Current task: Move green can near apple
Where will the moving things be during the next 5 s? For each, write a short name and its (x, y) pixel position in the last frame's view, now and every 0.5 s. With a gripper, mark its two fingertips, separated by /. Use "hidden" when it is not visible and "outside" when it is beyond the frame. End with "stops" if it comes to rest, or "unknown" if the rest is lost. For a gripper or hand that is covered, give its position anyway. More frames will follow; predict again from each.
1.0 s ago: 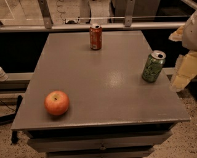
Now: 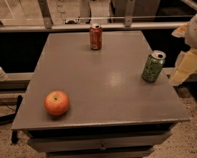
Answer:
green can: (154, 66) (154, 66) (154, 66) (154, 66) (154, 66) (153, 66) (151, 66) (133, 70) (114, 75) (100, 80) (85, 85)
robot gripper: (172, 83)/(173, 34) (170, 77)/(180, 33) (167, 74)/(185, 37) (160, 75)/(181, 45) (154, 76)/(172, 52) (147, 75)/(161, 58) (141, 74)/(151, 62) (125, 78)/(134, 65) (106, 84)/(115, 69) (92, 91)/(100, 73) (78, 98)/(85, 77)

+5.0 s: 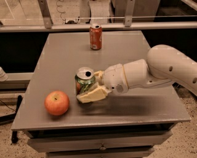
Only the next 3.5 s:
green can: (85, 85) (78, 88) (74, 89) (72, 89) (70, 89) stops
red apple: (57, 103) (56, 103) (54, 104) (53, 104) stops
robot gripper: (78, 98)/(85, 77) (71, 101)/(77, 80) (69, 104)/(73, 79) (69, 107)/(71, 77) (68, 110)/(70, 75) (76, 113)/(74, 69) (88, 100)/(82, 58) (98, 88)/(90, 49)

